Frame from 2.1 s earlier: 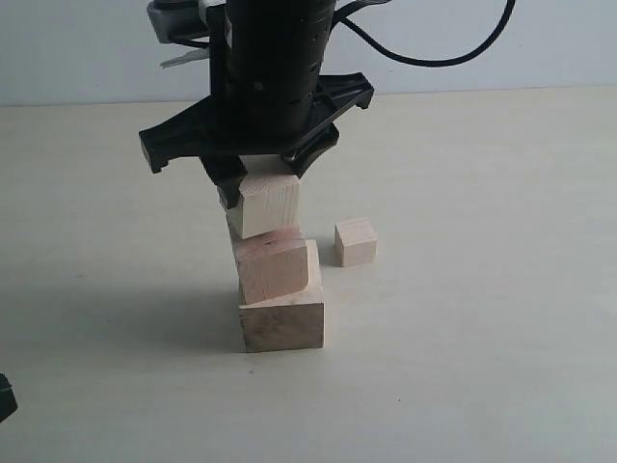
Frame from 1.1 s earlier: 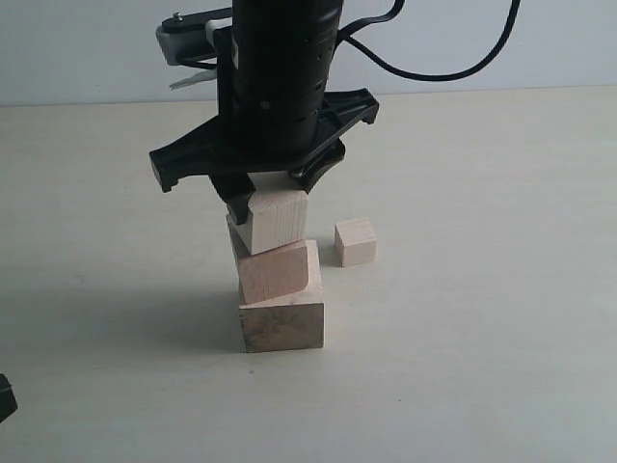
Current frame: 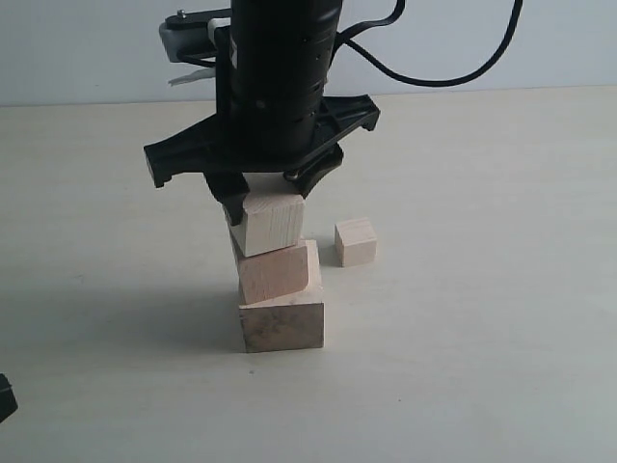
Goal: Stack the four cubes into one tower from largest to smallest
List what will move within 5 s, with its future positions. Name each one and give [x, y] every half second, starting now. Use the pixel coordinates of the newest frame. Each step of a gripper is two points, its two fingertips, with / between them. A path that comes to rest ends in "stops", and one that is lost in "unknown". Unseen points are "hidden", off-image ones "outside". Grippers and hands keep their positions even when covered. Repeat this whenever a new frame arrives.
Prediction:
robot's right gripper: [231, 218]/[292, 199] [230, 216]/[293, 200] [230, 216]/[293, 200] [221, 219]/[299, 200] [220, 199]/[300, 182] [275, 214]/[350, 193] [274, 239]/[274, 239] [245, 261]/[245, 260] [248, 270]/[248, 270] [260, 264]/[261, 264] [255, 266]/[256, 265]

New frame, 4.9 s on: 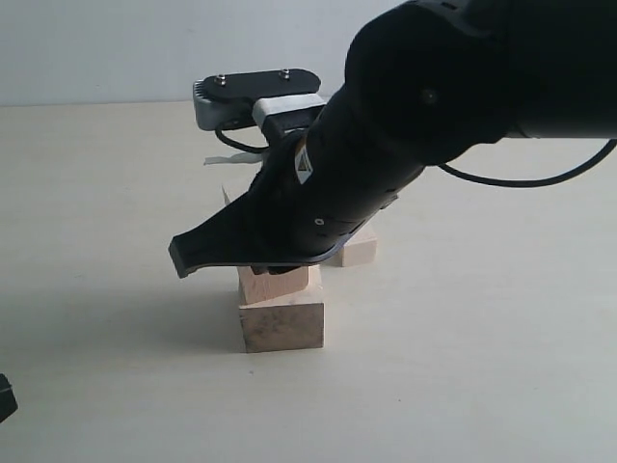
smallest pale wooden cube: [356, 242] [356, 242] [356, 242] [356, 242] [356, 242] [356, 242] [356, 242] [356, 242] [354, 242] [357, 227] [389, 173]
robot's right gripper: [256, 266]/[256, 266] [251, 261]/[252, 261] [254, 267]/[255, 267] [367, 282]/[369, 281] [369, 225]/[428, 213] [348, 224]/[398, 212] [338, 242]/[385, 230] [333, 239]/[378, 228] [334, 249]/[375, 240] [335, 243]/[371, 235] [367, 149]/[411, 138]

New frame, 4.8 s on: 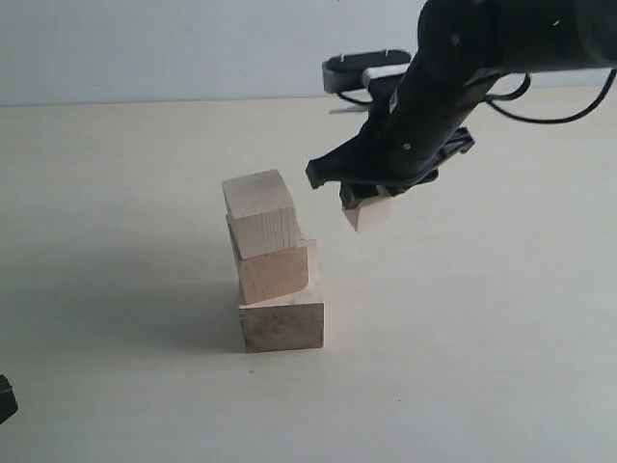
smallest pale wooden cube: [366, 205] [424, 126] [348, 140] [271, 154] [255, 161] [255, 166] [256, 171] stops
robot's right gripper: [346, 203]/[384, 194] [392, 121]/[444, 107] [258, 133]/[317, 115] [223, 149]/[282, 134] [224, 155]/[283, 144] [222, 166]/[281, 156] [222, 166]/[280, 156] [222, 168]/[280, 158] [205, 165]/[288, 151] [235, 7]/outside [452, 80]/[453, 80]

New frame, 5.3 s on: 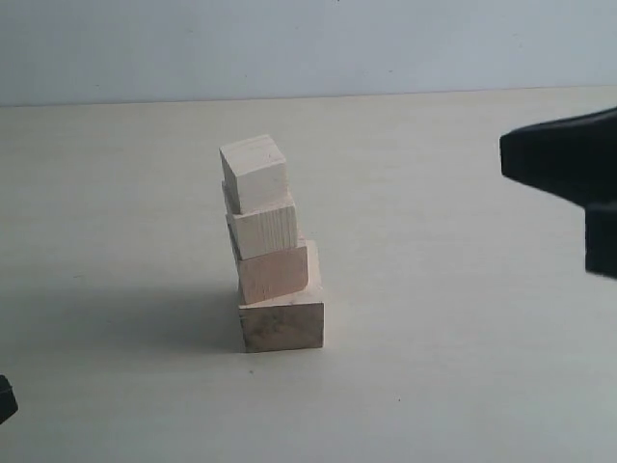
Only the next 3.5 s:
robot's right gripper: [508, 162]/[509, 162] [514, 335]/[514, 335] outside outside outside stops

